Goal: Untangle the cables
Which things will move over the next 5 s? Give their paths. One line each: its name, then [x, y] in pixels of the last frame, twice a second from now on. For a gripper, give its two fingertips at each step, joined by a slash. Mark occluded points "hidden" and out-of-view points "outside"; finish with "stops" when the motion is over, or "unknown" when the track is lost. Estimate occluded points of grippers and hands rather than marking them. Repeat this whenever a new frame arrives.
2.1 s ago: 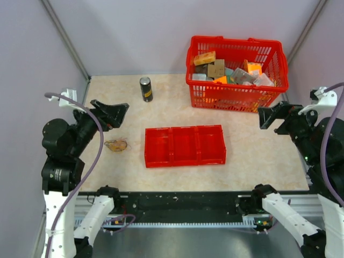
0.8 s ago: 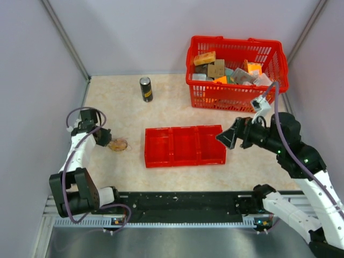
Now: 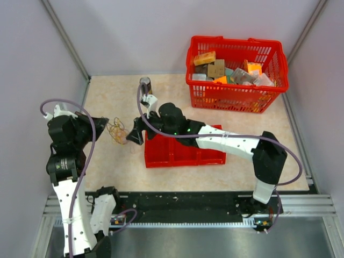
dark brown cable: [115, 129] [117, 125] [102, 119] [83, 108] [76, 83] [91, 82] [152, 111] [175, 124] [183, 129] [185, 142] [186, 150]
yellow cable: [118, 133] [119, 128] [117, 138] [115, 152] [114, 145] [118, 144] [118, 144] hidden hidden hidden [118, 144]
pink cable: [121, 137] [122, 131] [122, 141] [121, 157] [114, 151] [113, 149] [113, 149] hidden hidden hidden hidden
yellow cable: [119, 135] [120, 130] [117, 139] [115, 153] [114, 147] [117, 146] [117, 146] hidden hidden hidden hidden
pink cable: [121, 137] [122, 132] [122, 142] [121, 158] [114, 152] [114, 150] [114, 150] hidden hidden hidden hidden
robot's left gripper: [107, 119]/[107, 119] [113, 121]/[113, 121] [96, 106]/[96, 106] [60, 76]/[60, 76] [47, 40]/[47, 40] [70, 51]/[70, 51] [150, 103]/[150, 103] [176, 111]/[176, 111] [182, 110]/[182, 110] [181, 128]/[181, 128] [187, 141]/[191, 140]
robot's right gripper: [127, 138]/[137, 128] [118, 141]/[127, 134] [120, 131]/[120, 131] [129, 146]/[129, 146] [129, 145]/[129, 145] [149, 133]/[161, 126] [199, 141]/[213, 134] [218, 145]/[232, 140] [220, 146]/[235, 141] [221, 148]/[235, 144] [221, 150]/[236, 146]

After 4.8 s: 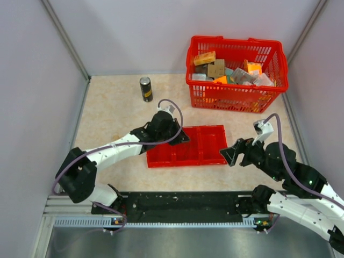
yellow cable: [118, 144] hidden hidden [118, 144] [118, 144] [119, 142] [110, 115] [97, 98] [89, 78] [81, 61] [110, 83]
pink cable: hidden hidden hidden [113, 149] [113, 150] [113, 150] [132, 147] [134, 161] [136, 154] [137, 146] [136, 148]
yellow cable: hidden hidden hidden [117, 146] [117, 146] [117, 145] [130, 141] [131, 151] [132, 153] stops
pink cable: hidden hidden hidden [114, 150] [114, 150] [113, 151] [131, 148] [134, 163] [135, 155] [136, 148] [135, 150]
robot's left gripper: [189, 139]/[189, 139] [167, 136]/[183, 132] [113, 152]/[125, 140] [114, 149]/[117, 144] [114, 147]/[116, 144] [111, 135]/[111, 135] [103, 108]/[103, 108] [94, 91]/[94, 91] [79, 68]/[79, 68] [69, 62]/[69, 62] [102, 74]/[102, 74]
robot's right gripper: [221, 149]/[236, 145] [219, 151]/[233, 147] [210, 156]/[224, 152] [209, 158]/[223, 154] [209, 159]/[223, 154] [198, 159]/[211, 154] [145, 151]/[159, 141] [127, 136]/[140, 124] [120, 136]/[120, 136] [121, 143]/[129, 139] [152, 127]/[165, 122]

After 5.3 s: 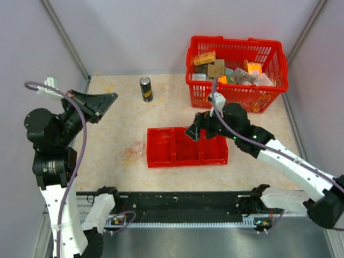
yellow cable: [126, 94] [158, 140] [154, 133] [162, 144] [162, 148] stops
pink cable: [137, 149] [137, 149] [137, 149] hidden hidden hidden [136, 149] [135, 149] [128, 134] [117, 122] [119, 123]
yellow cable: [130, 155] [130, 155] [130, 155] hidden hidden [130, 155] [130, 155] [131, 155] [129, 151] [122, 141] [122, 142]
pink cable: [134, 151] [134, 151] [134, 151] hidden hidden hidden [134, 151] [134, 152] [128, 141] [118, 130] [119, 132]
robot's left gripper: [116, 93]/[116, 93] [153, 135]/[153, 135] [151, 130]/[151, 130] [158, 151]/[158, 151] [161, 154]/[161, 154] [148, 147]/[165, 146] [127, 145]/[139, 141] [134, 141]/[134, 141] [121, 125]/[121, 125] [109, 117]/[109, 117] [111, 119]/[111, 119]
robot's right gripper: [186, 131]/[200, 126] [211, 144]/[226, 138] [211, 146]/[227, 140] [210, 147]/[226, 142] [211, 150]/[226, 145] [211, 154]/[225, 149] [207, 155]/[221, 151] [207, 157]/[218, 153] [169, 162]/[181, 154] [128, 148]/[139, 136] [117, 150]/[124, 140]

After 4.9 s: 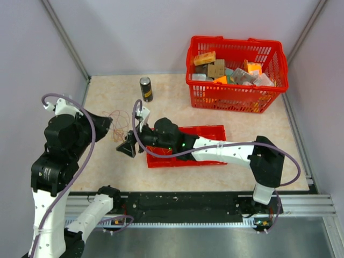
pink cable: [119, 123] [103, 121] [75, 111] [45, 120] [34, 164] [128, 104] [152, 130] [171, 135] [191, 141] [208, 146] [209, 149]
yellow cable: [121, 141] [124, 147] [122, 148] [119, 152] [124, 168] stops
pink cable: [119, 131] [120, 138] [118, 144] [117, 150] [125, 164] [128, 167] stops
robot's left gripper: [111, 118]/[111, 118] [98, 108]/[98, 108] [58, 89]/[58, 89] outside outside [127, 94]/[127, 94] [149, 119]/[149, 119] [161, 118]/[161, 118] [204, 117]/[204, 117] [215, 135]/[215, 135] [203, 140]/[217, 142]
robot's right gripper: [117, 149]/[124, 139] [125, 145]/[125, 145] [139, 162]/[139, 162] [132, 163]/[132, 163] [131, 162]/[140, 155] [182, 142]/[195, 134] [202, 147]/[217, 140] [204, 147]/[220, 140] [232, 142]/[247, 137] [241, 145]/[256, 141] [241, 145]/[255, 142]

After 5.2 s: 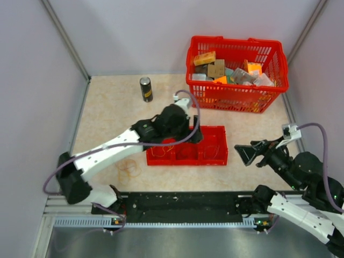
yellow cable: [127, 169] [127, 169] [127, 169] [128, 171] [130, 168] [113, 131] [116, 122] [107, 127] [94, 134] [101, 129] [126, 133]
pink cable: [128, 167] [128, 167] [129, 167] [130, 168] [129, 167] [108, 126] [110, 117] [115, 137] [120, 161] [120, 171] [119, 174]
robot's left gripper: [186, 134]/[201, 137] [119, 156]/[132, 148] [111, 170]/[119, 154] [120, 172]/[124, 164] [122, 164]/[122, 164] [99, 118]/[99, 118] [102, 108]/[102, 108] [106, 115]/[106, 115] [69, 117]/[69, 117] [56, 107]/[56, 107] [126, 111]/[126, 111]
robot's right gripper: [236, 145]/[251, 141] [212, 148]/[227, 142] [209, 152]/[222, 146] [210, 153]/[223, 147] [207, 154]/[220, 149] [167, 163]/[179, 154] [131, 129]/[143, 117] [127, 121]/[127, 121] [119, 143]/[119, 143] [115, 138]/[115, 138] [157, 140]/[157, 140]

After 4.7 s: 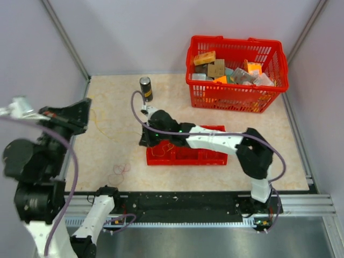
yellow cable: [107, 125] [141, 140] [157, 147] [159, 148] [159, 150] [159, 150] [159, 150] [159, 150] [159, 147] [160, 144] [163, 147]
robot's left gripper: [89, 98]/[89, 98] [136, 115]/[136, 115] [151, 128]/[151, 128] [163, 132]/[163, 132] [160, 140]/[169, 136] [137, 138]/[151, 133] [138, 155]/[143, 150] [142, 156]/[146, 152] [145, 153]/[145, 153] [151, 137]/[151, 137] [157, 146]/[157, 146]
robot's right gripper: [140, 144]/[140, 144] [162, 140]/[162, 140] [160, 144]/[170, 139] [187, 139]/[198, 133] [205, 154]/[216, 149] [201, 156]/[212, 151] [204, 157]/[214, 152] stops

